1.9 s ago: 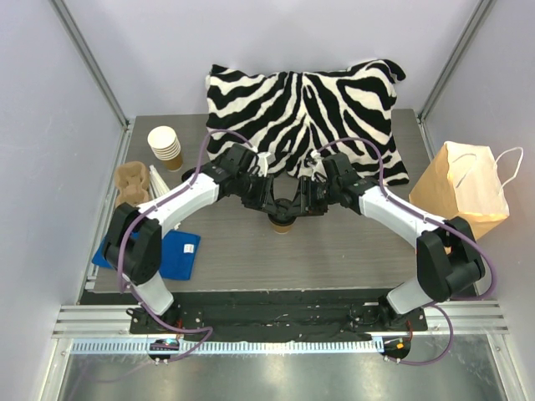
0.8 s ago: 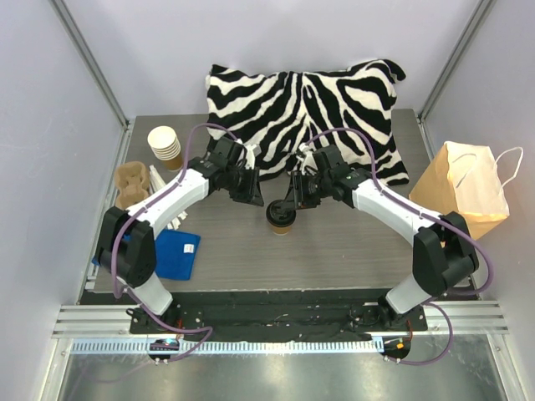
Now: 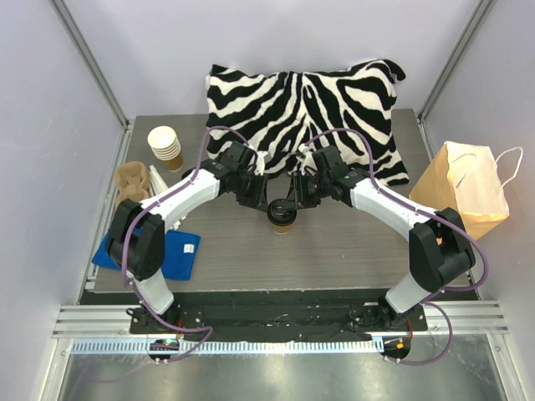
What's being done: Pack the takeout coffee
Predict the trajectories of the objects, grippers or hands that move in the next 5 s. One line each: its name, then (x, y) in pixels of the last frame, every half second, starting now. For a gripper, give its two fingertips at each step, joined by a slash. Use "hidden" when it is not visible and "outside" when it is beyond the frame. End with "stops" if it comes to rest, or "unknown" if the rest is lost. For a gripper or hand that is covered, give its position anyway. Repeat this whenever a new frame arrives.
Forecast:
robot's left gripper: (264, 209)/(268, 210) (262, 209)/(266, 210) (263, 204)/(267, 204) (262, 209)/(266, 209) (263, 194)/(267, 195) (255, 224)/(259, 225) (259, 188)/(264, 189) (262, 208)/(266, 209) (263, 220)/(267, 221) (258, 187)/(263, 188) (265, 201)/(270, 202)
robot's right gripper: (283, 209)/(288, 208) (283, 209)/(288, 208) (281, 209)/(286, 208) (281, 210)/(285, 209) (281, 210)/(285, 209) (279, 210)/(284, 209) (279, 211)/(283, 209) (280, 212)/(284, 210) (277, 208)/(284, 203) (289, 213)/(298, 210) (302, 235)/(311, 235)

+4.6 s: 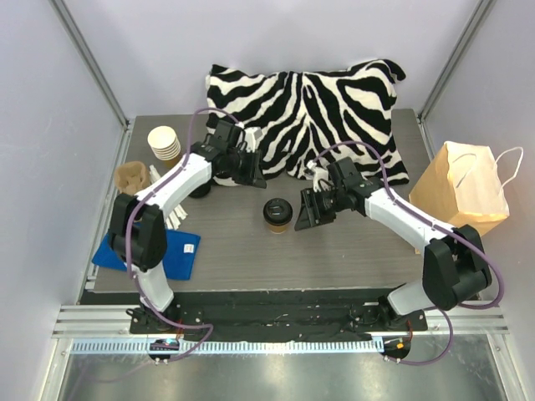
robot's left gripper: (260, 185)/(266, 186) (265, 210)/(270, 211) (265, 226)/(270, 227) (263, 230)/(268, 231) (269, 199)/(275, 201) (275, 215)/(280, 217) (276, 216)/(280, 217) (275, 216)/(279, 217) (276, 215)/(280, 217) (275, 215)/(278, 216) (278, 209)/(282, 210)
robot's right gripper: (296, 228)/(304, 226) (304, 237)/(312, 236) (303, 235)/(311, 235) (297, 213)/(303, 212) (299, 204)/(305, 205) (297, 219)/(300, 219) (295, 214)/(298, 214) (292, 219)/(294, 219) (290, 204)/(293, 203) (292, 211)/(294, 211) (289, 197)/(292, 197)

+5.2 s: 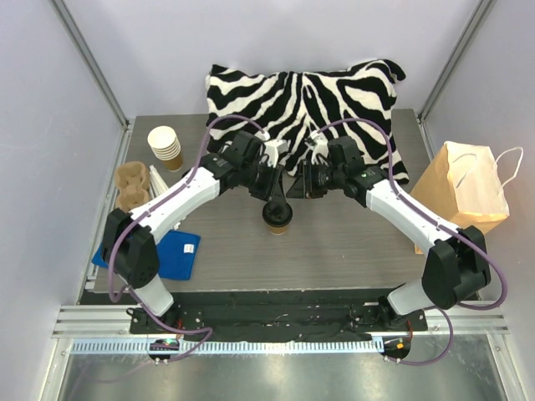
brown coffee cup with black lid: (278, 217) (277, 217) (277, 216) (278, 215) (278, 215) (279, 214) (279, 214) (279, 214) (277, 211) (250, 200) (240, 195)
robot's left gripper: (280, 200)/(285, 201) (255, 186)/(259, 187) (258, 205)/(262, 206) (253, 214)/(256, 214) (262, 205)/(266, 205) (260, 208)/(266, 208) (248, 188)/(264, 191) (232, 191)/(253, 198) (208, 178)/(229, 176) (191, 173)/(210, 165) (189, 178)/(209, 171)
robot's right gripper: (287, 195)/(290, 195) (279, 208)/(282, 207) (280, 210)/(283, 210) (281, 210)/(283, 210) (281, 210)/(283, 210) (281, 210)/(284, 210) (273, 196)/(286, 190) (284, 215)/(303, 203) (275, 224)/(292, 211) (249, 216)/(264, 203) (247, 197)/(264, 185)

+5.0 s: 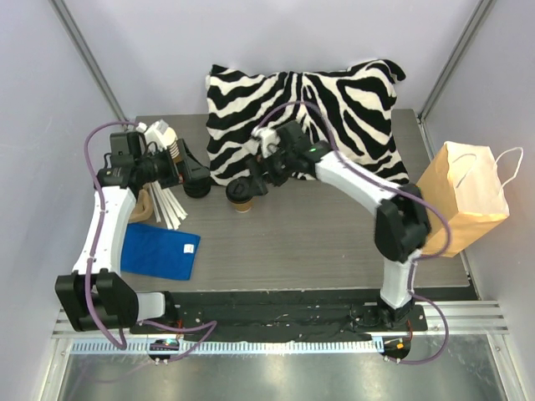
brown paper bag with handles: (459, 198) (459, 198) (459, 198) (458, 198) (447, 198) (389, 200) (358, 208) (352, 200) (349, 195) stops
robot's left gripper: (189, 178)/(209, 171) (181, 179)/(204, 177) (180, 181)/(203, 180) (181, 184)/(204, 184) (182, 184)/(205, 181) (182, 181)/(204, 178) (174, 183)/(198, 178) (143, 177)/(170, 172) (117, 177)/(145, 179) (133, 189)/(144, 187) (139, 175)/(144, 175)
robot's right gripper: (251, 193)/(268, 181) (382, 143)/(424, 126) (447, 182)/(488, 195) (435, 181)/(469, 189) (432, 191)/(432, 191) (397, 187)/(397, 187) (371, 206)/(371, 206) (351, 195)/(352, 194) (340, 183)/(364, 166) (342, 176)/(367, 158) (323, 181)/(342, 165)

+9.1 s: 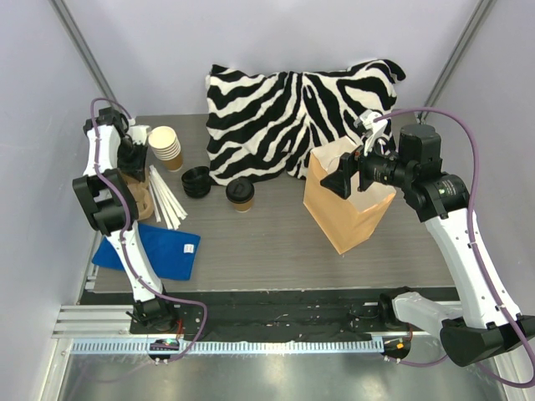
cardboard two-cup carrier: (135, 191) (134, 190) (133, 189) (132, 187) (145, 199) (169, 218) (209, 245) (227, 252) stops
robot's left gripper: (142, 180)/(145, 180) (143, 180)/(144, 180) (143, 180)/(143, 180) (138, 177)/(138, 177) (136, 171)/(136, 171) (183, 199)/(184, 199) (224, 230)/(224, 230) (234, 235)/(244, 237) (215, 208)/(235, 212) (220, 212)/(237, 216) (220, 213)/(236, 215)
robot's right gripper: (322, 181)/(341, 164) (322, 180)/(341, 164) (322, 180)/(341, 164) (322, 180)/(341, 164) (322, 180)/(341, 163) (322, 180)/(341, 163) (323, 179)/(342, 163) (330, 165)/(352, 152) (339, 129)/(365, 109) (344, 136)/(355, 106) (331, 160)/(329, 136)

